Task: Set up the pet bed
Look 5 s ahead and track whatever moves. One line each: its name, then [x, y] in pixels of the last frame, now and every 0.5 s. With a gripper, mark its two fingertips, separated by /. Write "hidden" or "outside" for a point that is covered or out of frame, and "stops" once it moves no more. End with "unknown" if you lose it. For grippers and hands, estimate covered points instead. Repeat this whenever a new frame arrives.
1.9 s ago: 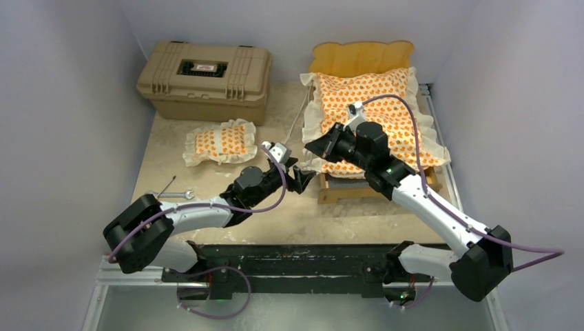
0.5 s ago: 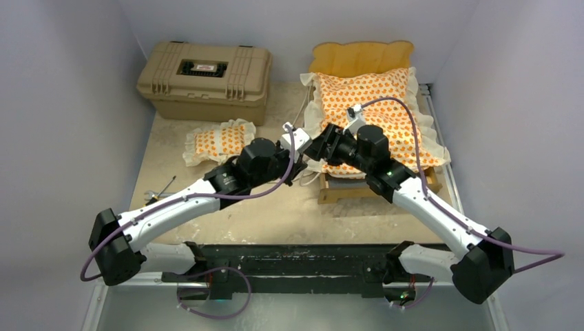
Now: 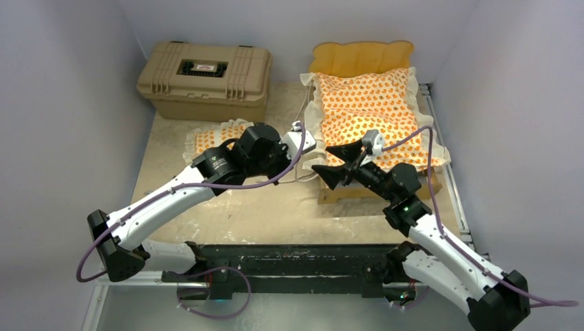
robot's left gripper: [293, 167]/[293, 168] [296, 170]/[297, 171] [295, 166]/[296, 167] [292, 176]/[296, 181] [294, 163]/[302, 169] [298, 160]/[308, 168] [324, 160]/[327, 163] [317, 161]/[317, 161] [312, 160]/[313, 161] [313, 167]/[314, 168] [318, 165]/[319, 165]
robot's right gripper: [312, 165]/[325, 148] [300, 178]/[306, 160] [298, 174]/[298, 174] [321, 137]/[321, 137] [335, 138]/[335, 138] [331, 148]/[331, 148] [325, 153]/[325, 153] [325, 150]/[343, 139] [317, 147]/[325, 153] [315, 148]/[317, 158] [314, 150]/[316, 159]

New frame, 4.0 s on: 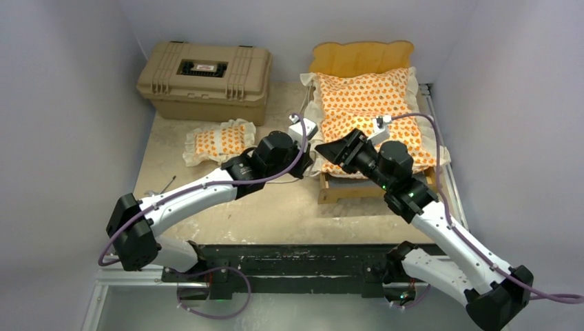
robot's left gripper: [312, 161]/[313, 161] [313, 167]/[314, 168] [318, 165]/[318, 165] [325, 170]/[326, 171] [328, 169]/[328, 170] [331, 155]/[331, 156] [334, 163]/[335, 163] [337, 166]/[337, 167] [335, 167]/[336, 167] [330, 168]/[331, 169] [324, 163]/[325, 163]
robot's right gripper: [317, 146]/[326, 153] [315, 149]/[317, 158] [314, 150]/[316, 159] [318, 148]/[321, 158] [326, 123]/[339, 132] [359, 124]/[380, 134] [362, 128]/[385, 138] [362, 129]/[385, 140] [362, 130]/[385, 140] [362, 131]/[385, 142] [356, 135]/[381, 142]

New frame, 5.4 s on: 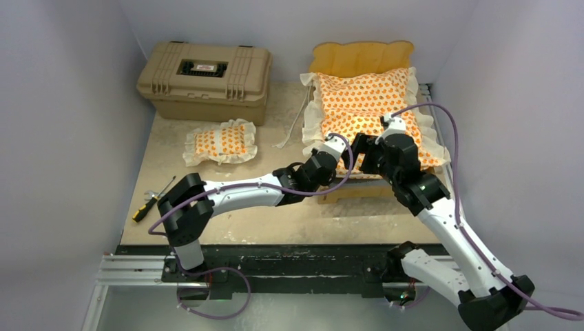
robot's left gripper: [327, 163]/[328, 164] [324, 161]/[330, 164] [316, 154]/[325, 158] [322, 162]/[330, 166] [322, 161]/[330, 164] [324, 163]/[332, 166] [325, 164]/[334, 167] [326, 165]/[335, 168] [310, 151]/[330, 158] [253, 130]/[282, 137] [234, 137]/[263, 145]
robot's right gripper: [343, 153]/[366, 155] [341, 163]/[362, 164] [331, 173]/[347, 171] [327, 179]/[336, 177] [324, 174]/[331, 172] [324, 174]/[329, 173] [327, 176]/[329, 176] [324, 174]/[324, 174] [326, 172]/[326, 172] [325, 170]/[330, 170] [316, 173]/[333, 170]

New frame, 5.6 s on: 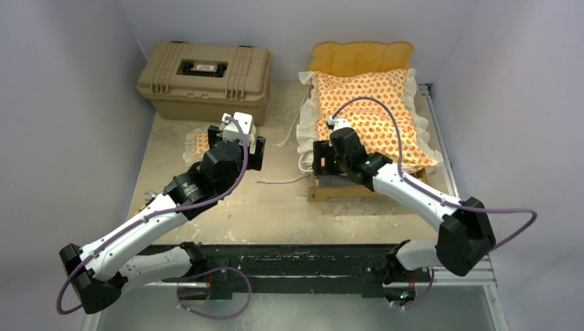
robot's left gripper: [229, 138]/[258, 145] [228, 137]/[257, 143] [243, 141]/[269, 149] [276, 157]/[294, 166] [295, 166]/[307, 177] [304, 170]/[309, 175] [306, 161]/[307, 162] [305, 153]/[305, 154] [308, 166]/[308, 167] [305, 162]/[307, 169] [301, 167]/[306, 176]
robot's right gripper: [313, 166]/[334, 163] [302, 165]/[320, 164] [308, 168]/[319, 167] [314, 163]/[325, 163] [325, 160]/[338, 159] [327, 162]/[341, 161] [326, 161]/[340, 159] [321, 168]/[333, 162] [311, 170]/[319, 162] [311, 170]/[311, 170] [311, 166]/[311, 166]

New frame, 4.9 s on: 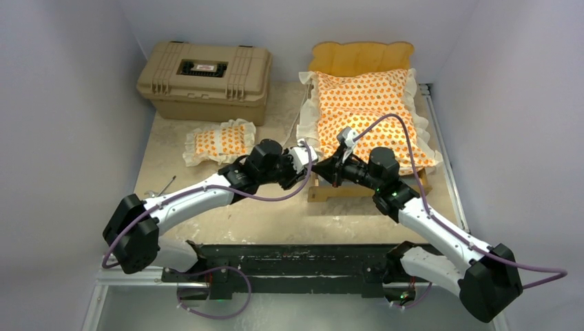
robot's left gripper: [300, 168]/[305, 177] [305, 168]/[310, 176] [308, 167]/[311, 171] [302, 155]/[303, 156] [305, 142]/[306, 143] [314, 155]/[314, 156] [318, 155]/[319, 156] [314, 161]/[314, 162] [305, 154]/[305, 155] [305, 152]/[305, 153] [308, 146]/[309, 147]
robot's right gripper: [311, 167]/[311, 167] [312, 166]/[312, 165] [313, 164]/[313, 164] [318, 162]/[319, 162] [315, 173]/[322, 169] [329, 163]/[352, 157] [331, 166]/[353, 162] [328, 168]/[350, 163] [318, 178]/[337, 168] [312, 181]/[329, 169] [311, 183]/[327, 170]

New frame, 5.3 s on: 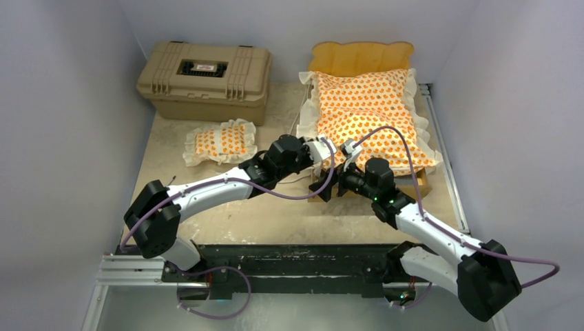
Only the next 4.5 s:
robot's left gripper: [310, 150]/[311, 151] [315, 158]/[315, 159] [318, 159]/[318, 160] [320, 155]/[320, 156] [309, 157]/[310, 158] stops

